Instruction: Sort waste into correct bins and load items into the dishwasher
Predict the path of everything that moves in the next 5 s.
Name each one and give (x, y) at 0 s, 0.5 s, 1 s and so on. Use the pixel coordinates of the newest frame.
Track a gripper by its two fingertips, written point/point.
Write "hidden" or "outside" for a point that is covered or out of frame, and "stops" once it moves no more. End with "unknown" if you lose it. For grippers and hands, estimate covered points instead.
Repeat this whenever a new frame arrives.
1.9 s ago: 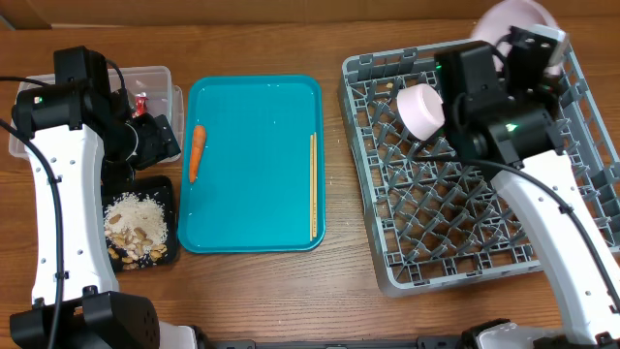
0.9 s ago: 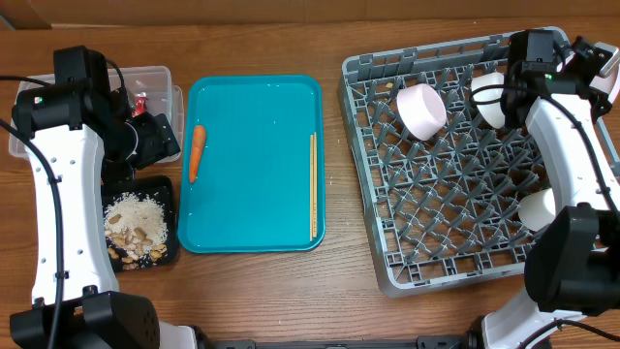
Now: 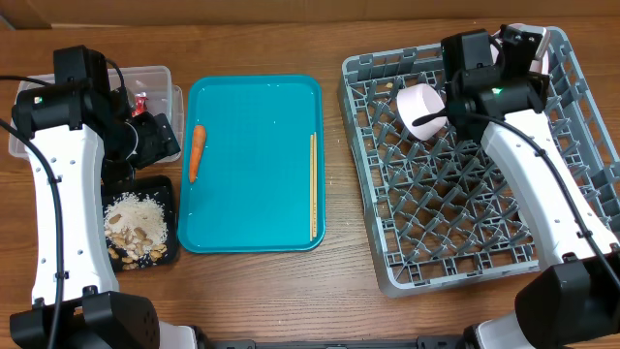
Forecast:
pink plate: (521, 60) (507, 80) (500, 82) (494, 83) (495, 82) (489, 89) (478, 99) (472, 104) (461, 107) (456, 109) (456, 109)
robot's right gripper: (541, 90)/(542, 90) (533, 108)/(533, 108) (519, 100)/(519, 100) (515, 102)/(515, 102) (520, 94)/(520, 94) (493, 104)/(510, 106) (478, 97)/(493, 100) (522, 115)/(522, 115) (473, 128)/(473, 128) (459, 164)/(460, 165) (406, 205)/(407, 205)

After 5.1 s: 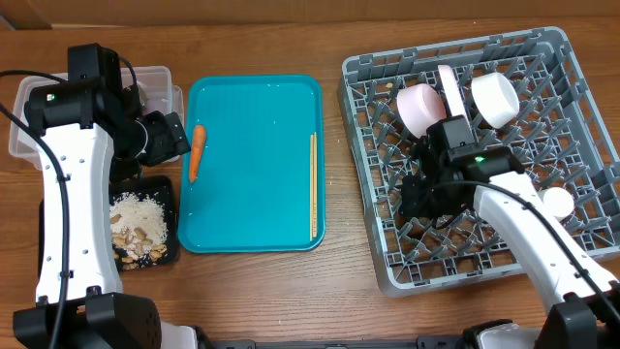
wooden chopstick: (311, 188) (311, 188) (311, 188) (311, 188) (311, 188) (308, 188) (305, 177) (308, 150) (262, 109) (244, 92) (244, 92)
pink bowl: (421, 111) (426, 104) stops
white cup: (544, 208) (538, 212) (532, 216) stops
robot's right gripper: (405, 207)/(405, 207) (401, 190)/(401, 190) (398, 180)/(410, 181) (294, 201)/(314, 194) (296, 204)/(315, 199) (294, 205)/(312, 202) (305, 207)/(308, 207) (317, 208)/(317, 208) (332, 170)/(342, 170) (308, 196)/(319, 195) (309, 205)/(310, 205)

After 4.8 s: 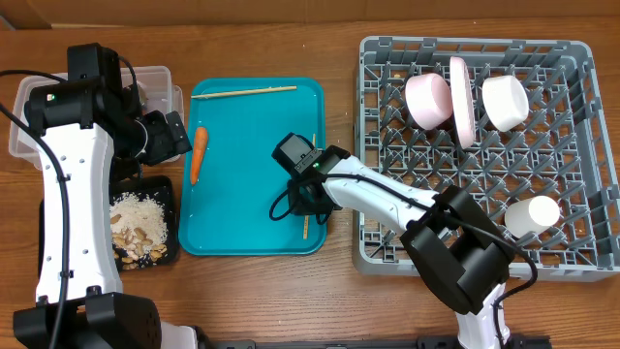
wooden chopstick: (309, 186) (325, 160) (381, 160) (376, 169) (370, 177) (366, 184) stops
wooden chopstick: (244, 92) (244, 92) (244, 92) (244, 92) (244, 92) (246, 96) (256, 114) (265, 133) (271, 142) (267, 147) (276, 145)
robot's left gripper: (142, 169)/(188, 147) (142, 169)/(188, 147) (142, 168)/(188, 147) (145, 142)/(191, 122) (210, 85)/(255, 84) (219, 81)/(260, 84) (226, 103)/(264, 107) (245, 136)/(266, 136) (250, 155)/(276, 157) (255, 159)/(257, 159) (271, 173)/(271, 173)
robot's right gripper: (306, 205)/(312, 205) (329, 173)/(329, 173) (381, 176)/(381, 176) (374, 183)/(395, 184) (397, 172)/(420, 173) (399, 177)/(423, 179) (399, 177)/(423, 179) (400, 178)/(424, 180) (406, 186)/(431, 188) (416, 184)/(441, 188) (481, 180)/(509, 191)

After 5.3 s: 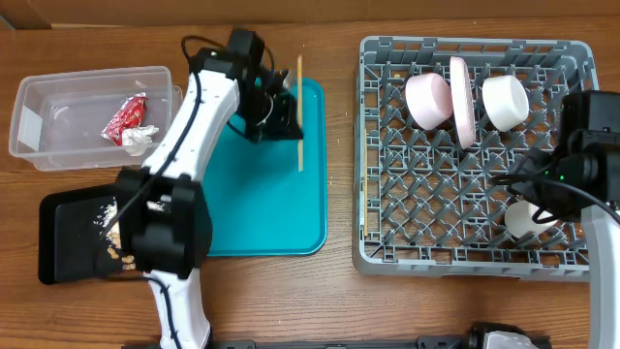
pink plate: (462, 102) (462, 102) (462, 102) (462, 102) (461, 102) (460, 103) (456, 108) (453, 112) stops
wooden chopstick: (366, 184) (366, 184) (366, 184) (365, 183) (359, 175) (353, 167) (371, 186) (386, 202) stops
wooden chopstick: (300, 113) (341, 137) (368, 154) (369, 157) (369, 159) (369, 161) (377, 180) (383, 194) stops
pink bowl: (428, 100) (428, 100) (428, 100) (428, 100) (428, 98) (428, 97) (423, 107) (418, 114) stops
white cup: (532, 216) (532, 216) (532, 216) (530, 217) (519, 222) (508, 228) (525, 222) (540, 216) stops
robot's left gripper: (301, 136)/(302, 136) (387, 164)/(387, 164) (368, 170)/(369, 170) (369, 181)/(374, 180) (261, 143)/(309, 134) (278, 147)/(278, 147) (355, 187)/(355, 187) (311, 155)/(312, 155) (202, 127)/(218, 125) (195, 150)/(210, 148) (198, 159)/(205, 158)

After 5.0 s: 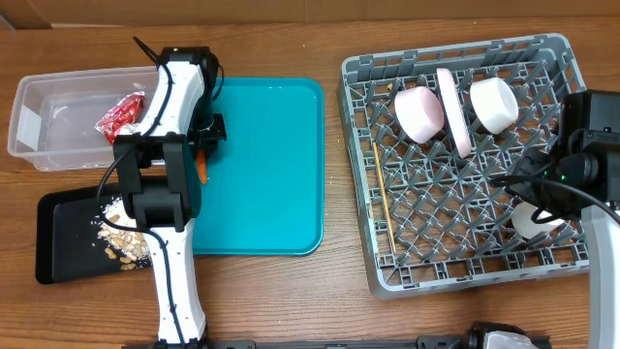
orange carrot: (201, 156) (186, 144) (141, 192) (126, 212) (111, 232) (103, 241) (100, 243) stops
robot's left gripper: (198, 159)/(205, 158) (183, 144)/(191, 143) (139, 186)/(148, 183) (96, 235)/(101, 229) (102, 251)/(118, 229) (128, 175)/(174, 152) (136, 214)/(192, 199) (134, 245)/(192, 230) stops
robot's right gripper: (514, 183)/(541, 195) (514, 183)/(541, 195) (514, 182)/(541, 194) (514, 182)/(541, 194) (514, 182)/(541, 194) (407, 141)/(446, 140) (426, 157)/(478, 154) (455, 199)/(513, 198) (469, 193)/(530, 189) (457, 194)/(514, 185) (433, 200)/(485, 188)

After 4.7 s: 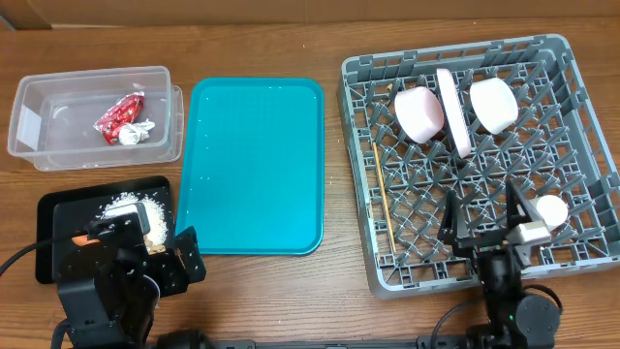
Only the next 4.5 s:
robot's left gripper: (135, 245)/(192, 230) (135, 245)/(192, 231) (135, 245)/(192, 231) (135, 245)/(192, 231) (135, 245)/(192, 231) (135, 245)/(192, 231) (138, 223)/(193, 212) (155, 210)/(205, 202) stops
robot's right gripper: (451, 191)/(506, 182) (429, 204)/(480, 191) stops

